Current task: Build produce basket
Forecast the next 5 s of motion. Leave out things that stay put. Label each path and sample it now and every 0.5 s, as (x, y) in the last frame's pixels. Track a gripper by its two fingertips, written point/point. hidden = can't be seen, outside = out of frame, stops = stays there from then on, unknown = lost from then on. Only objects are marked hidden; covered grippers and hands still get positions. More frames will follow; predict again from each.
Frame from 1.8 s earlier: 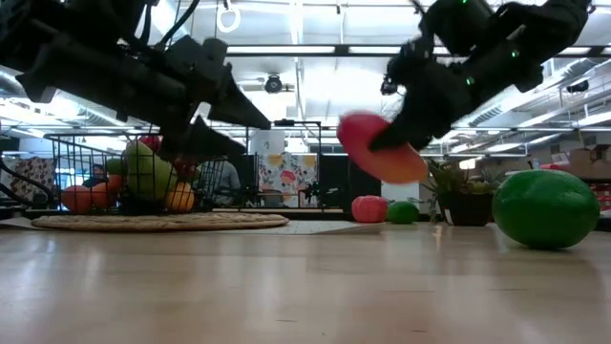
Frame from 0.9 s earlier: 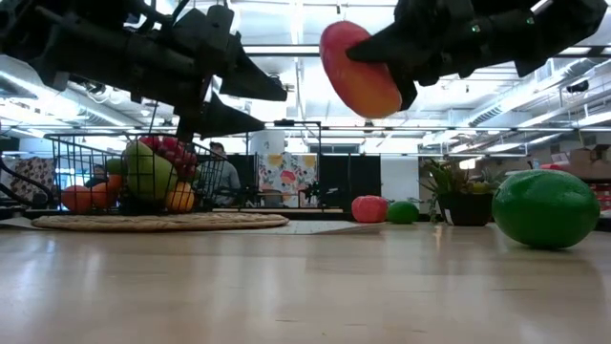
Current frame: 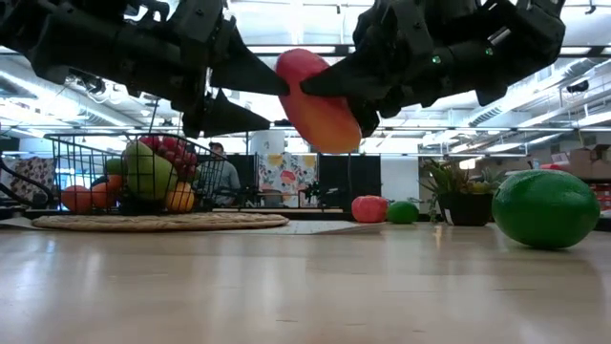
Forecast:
red-orange mango: (318, 101) (316, 110) (311, 108) (307, 97) (304, 82) (303, 77) (303, 80) (302, 86) (291, 108) (262, 104) (213, 96)
robot's left gripper: (273, 124)/(293, 90) (268, 129)/(291, 100) (267, 102)/(287, 68) (267, 94)/(288, 57) (276, 65)/(292, 15) (280, 73)/(296, 23) (309, 79)/(335, 36) (312, 75)/(329, 48) (303, 95)/(322, 75) (268, 93)/(289, 84) (215, 86)/(235, 87)
robot's right gripper: (299, 91)/(298, 116) (298, 102)/(300, 122) (295, 100)/(299, 122) (289, 69)/(288, 98) (291, 76)/(289, 104) (289, 59)/(286, 91) (290, 59)/(286, 91) (289, 66)/(288, 98) (295, 101)/(296, 128) (321, 105)/(325, 128) (327, 102)/(330, 126)

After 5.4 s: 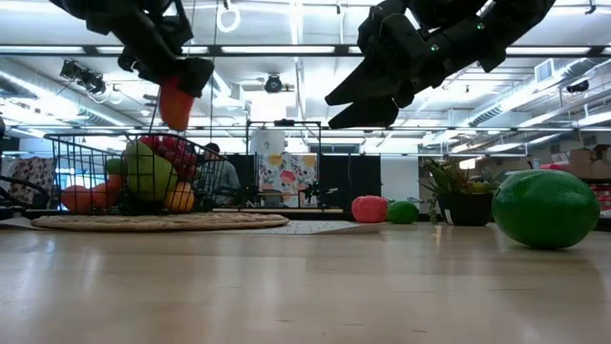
red-orange mango: (176, 99) (169, 138) (175, 148) stops
robot's left gripper: (181, 88)/(201, 94) (163, 103)/(189, 117) (174, 106)/(204, 113) (206, 105)/(230, 94) (153, 123)/(169, 84) outside outside outside outside outside outside
robot's right gripper: (328, 102)/(330, 126) (328, 103)/(329, 125) (328, 106)/(330, 126) (327, 109)/(330, 127) (334, 124)/(336, 138) (334, 124)/(337, 139) (338, 129)/(339, 143) (338, 129)/(339, 143) (340, 133)/(341, 146) stops

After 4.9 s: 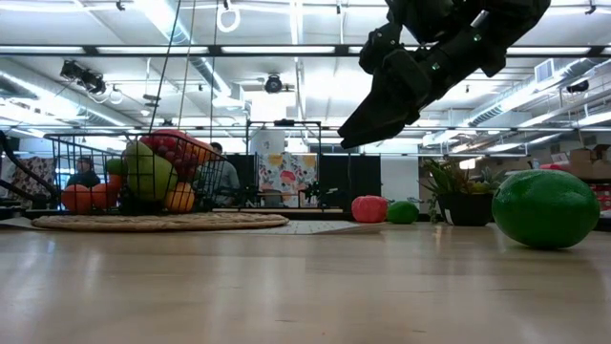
purple sweet potato: hidden hidden (61, 110) (138, 100) (181, 84) (160, 87) (135, 117) (113, 159) stops
robot's left gripper: outside outside (8, 135)/outside (175, 105)/(179, 116) (192, 76)/(204, 85) (158, 83)/(176, 95) (110, 118)/(120, 138) (132, 105)/(142, 124) (241, 84)/(264, 82) (309, 96)/(333, 70) (303, 88)/(314, 32)
robot's right gripper: (341, 134)/(342, 147) (341, 134)/(342, 148) (341, 134)/(342, 148) (345, 139)/(347, 153) (351, 146)/(352, 159) (355, 151)/(355, 163) (359, 157)/(359, 167) (349, 151)/(352, 160) (363, 167)/(370, 170) (408, 142)/(414, 151) (431, 140)/(429, 163)

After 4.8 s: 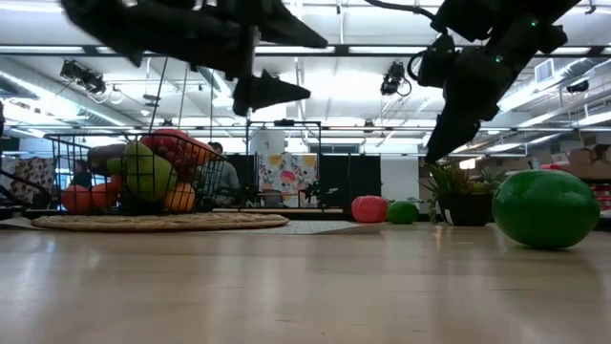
dark green lime: (545, 209) (545, 209) (543, 209) (562, 208) (592, 207) (580, 206) (552, 202) (437, 139) (367, 64) (331, 62) (302, 78)
robot's left gripper: (311, 94)/(327, 46) (300, 80)/(308, 23) (295, 68)/outside (293, 66)/outside (292, 68)/outside (292, 67)/outside (292, 68)/outside (290, 73)/(296, 9) (287, 72)/(299, 20) (295, 65)/(306, 13) (293, 98)/(307, 55)
robot's right gripper: (431, 149)/(429, 163) (512, 129)/(487, 170) (567, 171)/(514, 185) (581, 223)/(520, 230) outside/(546, 232) outside/(574, 232) (597, 225)/(552, 226) (451, 155)/(433, 163) (359, 48)/(350, 85) (302, 76)/(297, 112) (285, 81)/(282, 110)

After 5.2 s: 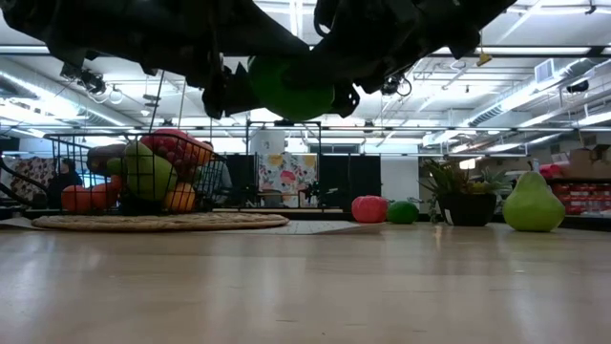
dark green lime: (291, 84) (292, 90) (268, 90) (229, 88) (189, 99) (173, 123) (168, 135) hidden hidden hidden hidden
robot's left gripper: (293, 100)/(309, 56) (293, 96)/(306, 67) (279, 83)/(297, 61) (226, 88)/(247, 84) (177, 99)/(199, 103) (168, 126)/(189, 129) (156, 143)/(179, 150) (165, 144)/(190, 152) (205, 110)/(231, 115) (245, 106)/(275, 97) (253, 126)/(281, 109)
robot's right gripper: (285, 80)/(282, 108) (304, 130)/(304, 146) (357, 194)/(357, 188) (341, 186)/(346, 182) (334, 177)/(340, 176) (325, 170)/(332, 169) (322, 169)/(329, 167) (327, 174)/(333, 170) (336, 185)/(344, 178) (352, 190)/(361, 183) (444, 170)/(453, 162)

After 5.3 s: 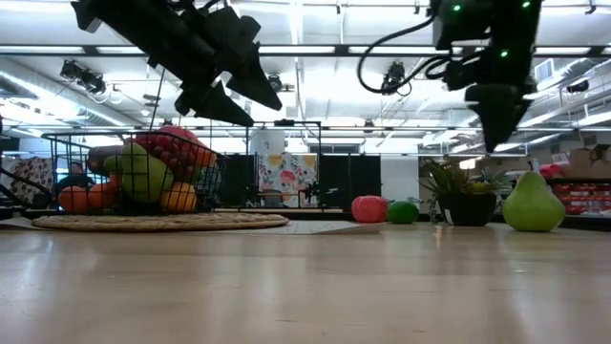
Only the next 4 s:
light green pear: (534, 204) (534, 204) (529, 204) (519, 204) (514, 204) (489, 200) (436, 175) (373, 138) (322, 108)
robot's left gripper: (254, 124)/(281, 107) (255, 123)/(282, 105) (256, 119)/(283, 98) (256, 119)/(283, 98) (256, 119)/(283, 98) (256, 119)/(283, 98) (257, 118)/(283, 98) (274, 87)/(292, 69) (300, 102)/(322, 97)
robot's right gripper: (492, 152)/(506, 143) (521, 153)/(540, 145) (535, 204)/(552, 194) (509, 202)/(529, 195) (501, 203)/(520, 197) (486, 196)/(496, 197) (405, 121)/(412, 140) (358, 80)/(361, 106) (325, 87)/(329, 114)

